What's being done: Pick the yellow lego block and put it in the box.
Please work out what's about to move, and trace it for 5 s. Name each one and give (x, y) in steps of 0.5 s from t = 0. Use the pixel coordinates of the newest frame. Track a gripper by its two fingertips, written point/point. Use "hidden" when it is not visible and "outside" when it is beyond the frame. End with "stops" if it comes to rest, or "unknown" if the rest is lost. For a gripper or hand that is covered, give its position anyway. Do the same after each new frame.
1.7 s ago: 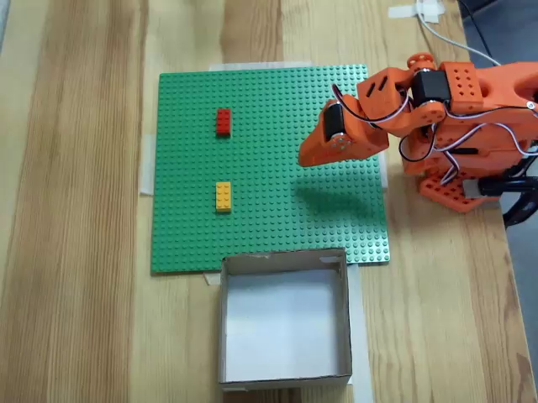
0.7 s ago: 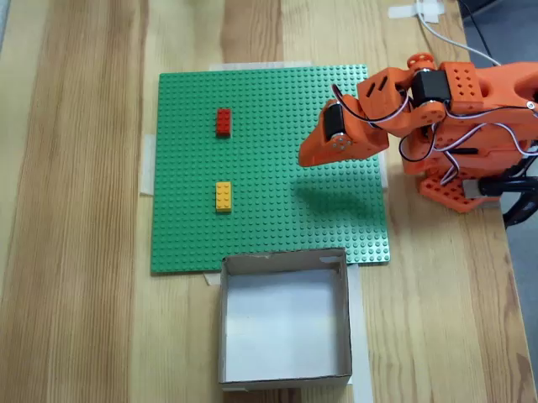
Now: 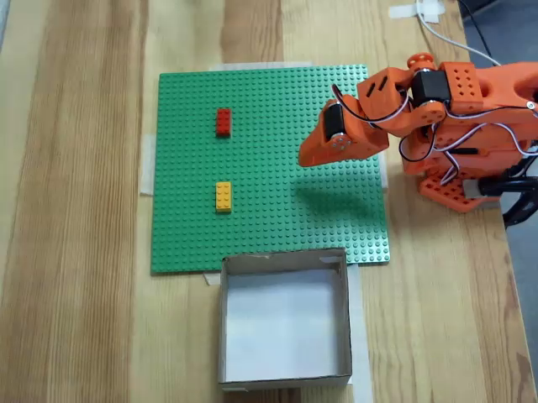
gripper: (302, 165)/(302, 165) (302, 165)/(302, 165) (302, 165)/(302, 165) (302, 165)/(302, 165) (302, 165)/(302, 165) (304, 162)/(304, 162) (297, 147)/(297, 147) (276, 144)/(276, 144) (257, 163)/(257, 163) (246, 181)/(239, 181) (243, 189)/(223, 189)

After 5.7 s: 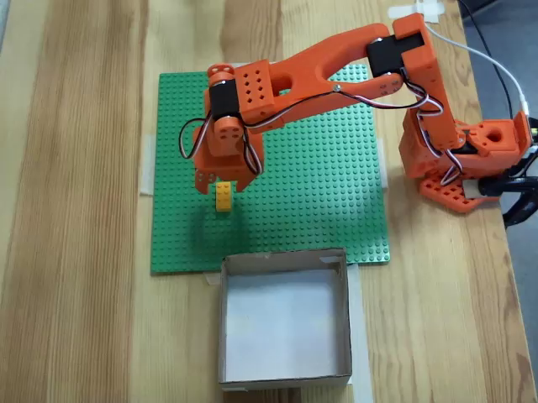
yellow lego block: (224, 196) (224, 196) (224, 196) (224, 196) (224, 196) (223, 191) (221, 183) (220, 175) (228, 192) (258, 247) (275, 278)
gripper: (240, 194)/(216, 195) (240, 196)/(216, 196) (243, 199)/(219, 200) (242, 203)/(220, 203) (237, 203)/(223, 203) (239, 200)/(228, 200) (228, 183)/(217, 183) (226, 180)/(214, 179) (232, 196)/(220, 197) (256, 243)/(244, 245) (282, 284)/(270, 288)

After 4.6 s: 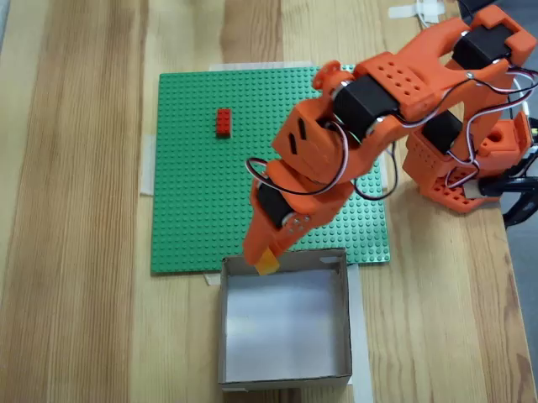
yellow lego block: (265, 259) (278, 283) (282, 298) (284, 311) (289, 315) (292, 322) (290, 337) stops
gripper: (264, 258)/(253, 260) (283, 285)/(271, 288) (299, 296)/(287, 301) (289, 305)/(277, 310) (296, 308)/(285, 313) (298, 318)/(288, 323) (304, 321)/(281, 332) (271, 280)/(250, 285) (254, 185)/(244, 183) (277, 127)/(276, 126) (296, 132)/(296, 132)

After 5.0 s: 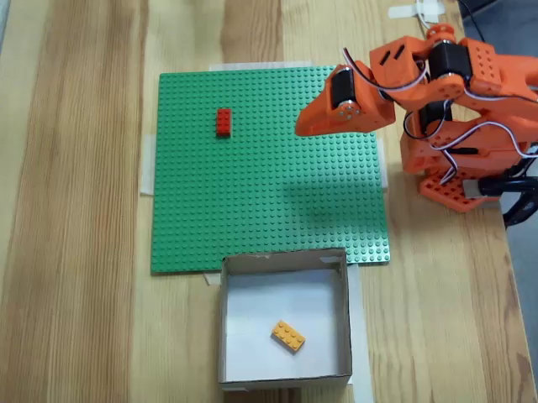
gripper: (296, 132)/(296, 132) (296, 149)/(295, 149) (295, 160)/(295, 160) stops

